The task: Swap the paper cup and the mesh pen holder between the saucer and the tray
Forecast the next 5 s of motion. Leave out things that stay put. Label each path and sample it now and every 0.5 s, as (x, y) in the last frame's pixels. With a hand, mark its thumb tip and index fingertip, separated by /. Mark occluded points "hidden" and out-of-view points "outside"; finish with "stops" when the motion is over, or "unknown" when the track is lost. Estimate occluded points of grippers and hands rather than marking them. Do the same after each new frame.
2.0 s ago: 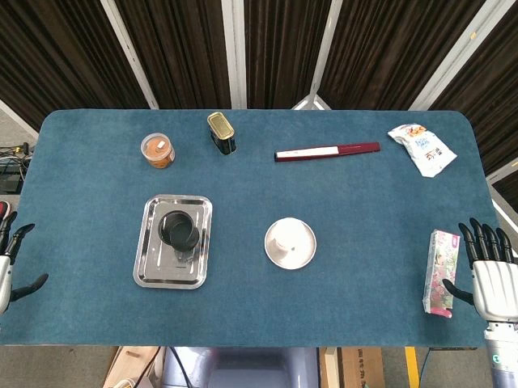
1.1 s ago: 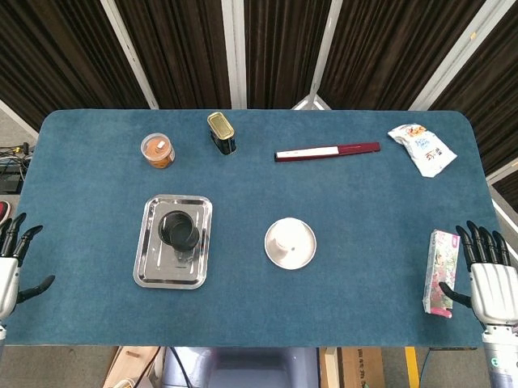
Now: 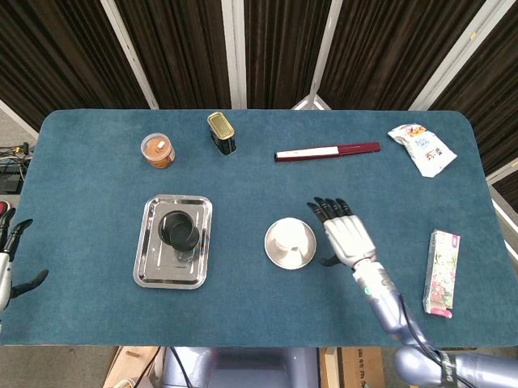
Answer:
white paper cup: (288, 235) (288, 235) (287, 236) (280, 231) (264, 221) (247, 218) (240, 216) stops
left robot hand: (48, 271)/(32, 220) (42, 269)/(25, 218) (40, 268)/(22, 217) (39, 267)/(19, 217) (35, 264)/(14, 215) (32, 262)/(10, 212) (32, 261)/(10, 212) (55, 260)/(40, 210) (106, 256)/(106, 205) (162, 252)/(173, 203) (179, 255)/(193, 212)
right robot hand: (321, 261)/(308, 203) (296, 255)/(283, 201) (289, 253)/(280, 213) (279, 245)/(273, 214) (261, 234)/(257, 203) (248, 233)/(239, 197) (253, 236)/(237, 186) (300, 249)/(286, 191) (388, 280)/(391, 221) (425, 289)/(436, 232) (425, 287)/(438, 231)

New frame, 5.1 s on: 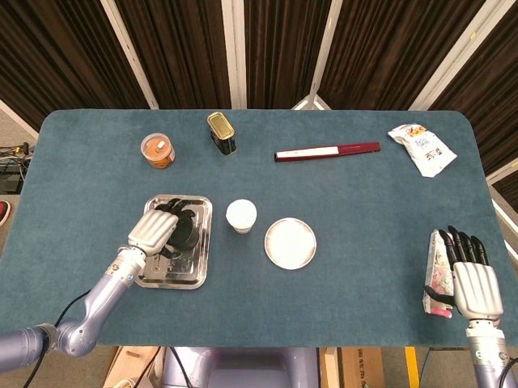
black mesh pen holder: (179, 230) (181, 234) (208, 254) (230, 267) stops
left robot hand: (180, 255)/(195, 214) (179, 253)/(197, 220) (200, 272)/(224, 238) (226, 287)/(251, 255) (236, 292)/(260, 255) (248, 290)/(271, 248) (256, 263)/(278, 219) (250, 245)/(270, 202) (245, 241)/(262, 203) (243, 237)/(257, 206) (241, 229)/(252, 205)
right robot hand: (425, 286)/(439, 230) (425, 285)/(440, 229) (427, 283)/(445, 227) (431, 281)/(452, 226) stops

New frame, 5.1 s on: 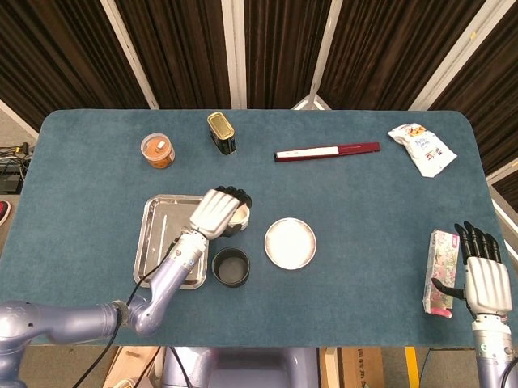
white paper cup: (235, 215) (190, 201) (175, 217) (173, 223) stops
black mesh pen holder: (231, 268) (231, 267) (231, 267) (231, 267) (231, 267) (231, 267) (231, 267) (231, 267) (231, 268) (233, 265) (249, 251)
left robot hand: (240, 227)/(251, 205) (197, 213)/(206, 191) (181, 226)/(189, 205) (180, 236)/(189, 211) (167, 247)/(177, 205) (128, 260)/(129, 213) (99, 272)/(93, 228) (92, 265)/(82, 221) (88, 263)/(76, 218) (85, 261)/(69, 216) (83, 260)/(66, 216)
right robot hand: (431, 278)/(455, 224) (428, 280)/(450, 225) (428, 280)/(450, 225) (428, 280)/(449, 226) (425, 283)/(442, 227) (387, 280)/(388, 222) (304, 274)/(281, 219) (256, 282)/(226, 233) (242, 285)/(212, 240) (241, 282)/(214, 244) (259, 268)/(235, 231)

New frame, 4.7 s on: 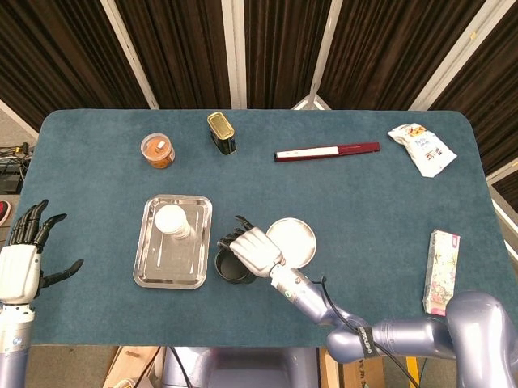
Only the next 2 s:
black mesh pen holder: (234, 264) (260, 242) (285, 240) (297, 238) (292, 237)
right robot hand: (242, 280)/(218, 246) (270, 259)/(246, 221) (293, 256)/(272, 218) (305, 254)/(284, 210) (301, 253)/(279, 202)

